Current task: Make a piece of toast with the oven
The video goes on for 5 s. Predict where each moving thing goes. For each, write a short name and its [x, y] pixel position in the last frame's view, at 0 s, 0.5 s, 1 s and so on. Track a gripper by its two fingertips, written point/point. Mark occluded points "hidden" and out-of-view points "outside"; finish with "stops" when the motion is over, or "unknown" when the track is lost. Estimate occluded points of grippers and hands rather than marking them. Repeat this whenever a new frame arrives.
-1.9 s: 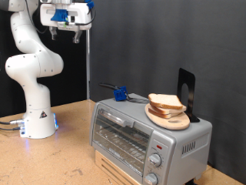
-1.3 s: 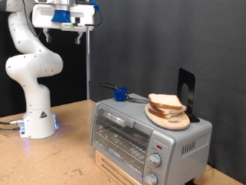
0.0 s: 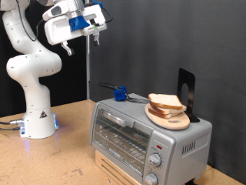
glass oven door with handle: [120, 140] [120, 140] [120, 140] [120, 140] [120, 140] [120, 140] [120, 140] [120, 141] [116, 143] [109, 151] [103, 161]
gripper: [73, 54]/[95, 47] [80, 60]/[98, 48] [85, 66]/[102, 53] [82, 82]/[100, 69] [83, 98]/[103, 86] [85, 102]/[105, 91] [85, 114]/[104, 103] [85, 120]/[105, 110] [76, 122]/[98, 113] [58, 132]/[82, 124] [44, 145]/[70, 140]

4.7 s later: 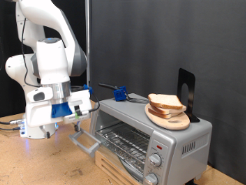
glass oven door with handle: [106, 155] [101, 164] [97, 171] [96, 173] stops
gripper: [51, 136]/[76, 130] [41, 152]/[67, 148] [35, 172]/[62, 169] outside/[72, 183] [59, 183]/[84, 175] [67, 161]/[90, 149] [75, 148]/[95, 132] [84, 120]/[99, 101] [85, 101]/[99, 82] [98, 85]/[107, 67] [102, 69]/[110, 57]

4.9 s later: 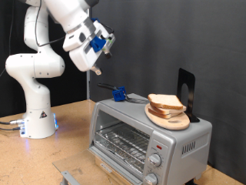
gripper: [101, 72]/[109, 59] [104, 65]/[112, 53] [108, 63]/[113, 53] [106, 59]/[112, 50] [104, 60]/[110, 51] [105, 69]/[111, 63] [109, 77]/[114, 72] [111, 85]/[116, 81] [112, 91]/[117, 87] [114, 96]/[119, 91] [117, 97]/[122, 93]

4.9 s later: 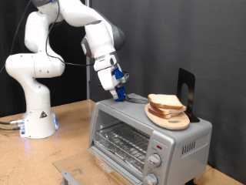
spatula with blue grip block: [122, 94] [123, 94] [123, 94] [122, 93] [121, 89] [117, 77] [112, 77] [96, 83] [87, 89] [92, 91] [106, 93]
gripper: [117, 97]/[121, 93] [118, 97]/[123, 92] [118, 97]/[123, 92] [119, 97]/[122, 94] [118, 94]/[120, 91] [111, 81]/[114, 76] [107, 82]/[111, 78] [88, 89]/[94, 84] [79, 96]/[84, 90] [85, 97]/[90, 92] [102, 98]/[107, 93]

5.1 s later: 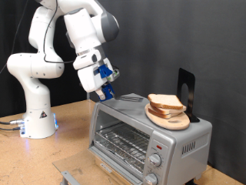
spatula with blue grip block: [110, 93] [116, 94] [118, 94] [117, 94] [119, 93] [120, 93] [123, 93] [125, 93] [127, 93] [128, 92] [134, 95]
slice of white bread: [165, 101] [165, 101] [165, 101] [165, 101] [167, 101] [168, 101] [170, 102] [171, 102] stops
gripper: [104, 98]/[109, 94] [110, 99]/[115, 95] [112, 99]/[116, 94] [111, 99]/[116, 94] [111, 98]/[116, 93] [114, 98]/[118, 94] [117, 98]/[121, 95] [121, 98]/[125, 95] [120, 98]/[124, 94] [122, 98]/[126, 93] [128, 100]/[132, 95]

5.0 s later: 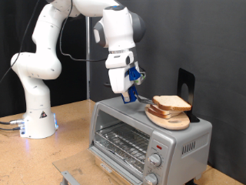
spatula with blue grip block: [134, 95] [140, 99] [143, 99] [133, 95] [129, 91] [106, 89] [88, 89] [73, 98] [59, 113] [48, 134] [47, 144]
slice of white bread: [172, 103] [172, 103] [171, 102] [161, 97] [157, 91] [134, 89] [117, 89] [102, 99] [88, 113] [78, 136] [77, 146]
gripper: [128, 100]/[132, 95] [134, 103]/[138, 99] [137, 105]/[141, 100] [128, 101]/[132, 96] [123, 96]/[128, 91] [101, 95]/[105, 88] [81, 95]/[86, 89] [76, 98]/[79, 91] [51, 119]/[57, 112] [41, 143]/[47, 134] [41, 152]/[47, 143]

